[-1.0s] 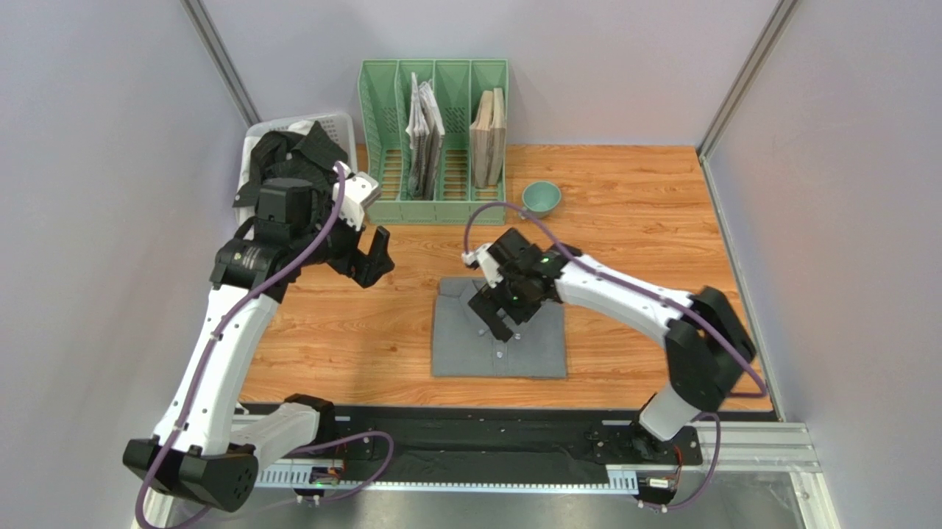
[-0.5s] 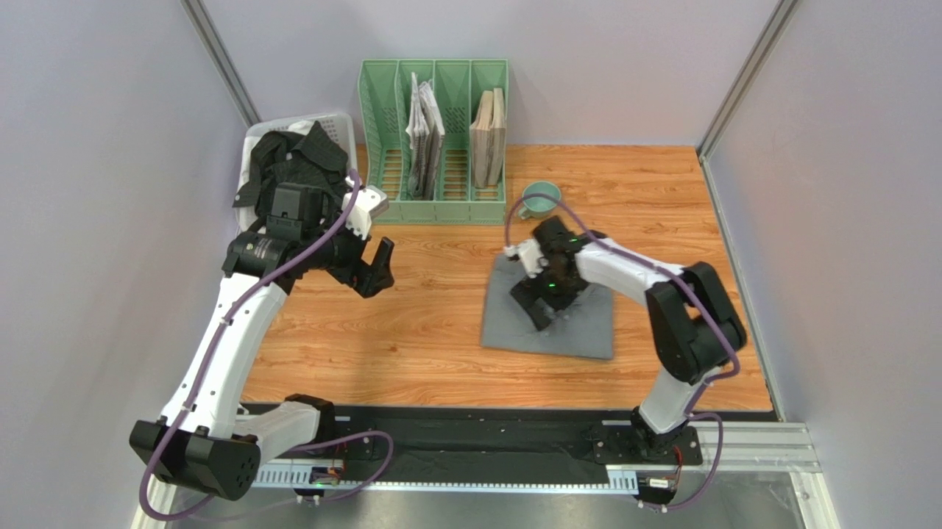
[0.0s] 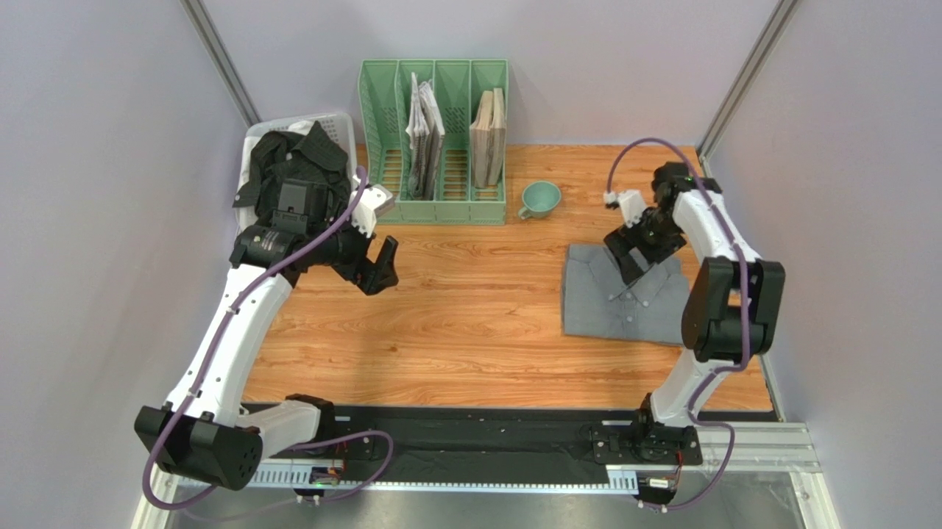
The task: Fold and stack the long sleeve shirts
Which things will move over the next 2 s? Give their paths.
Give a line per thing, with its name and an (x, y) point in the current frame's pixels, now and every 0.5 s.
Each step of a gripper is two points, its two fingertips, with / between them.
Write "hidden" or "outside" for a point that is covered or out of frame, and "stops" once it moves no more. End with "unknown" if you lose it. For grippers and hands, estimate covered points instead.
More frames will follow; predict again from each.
folded grey shirt: (629, 295) (629, 290) (631, 256) (640, 192) (640, 185)
robot's right gripper: (626, 283)/(655, 264) (610, 327)/(650, 321) (613, 271)/(646, 269) (627, 219)/(659, 215) (626, 193)/(661, 187)

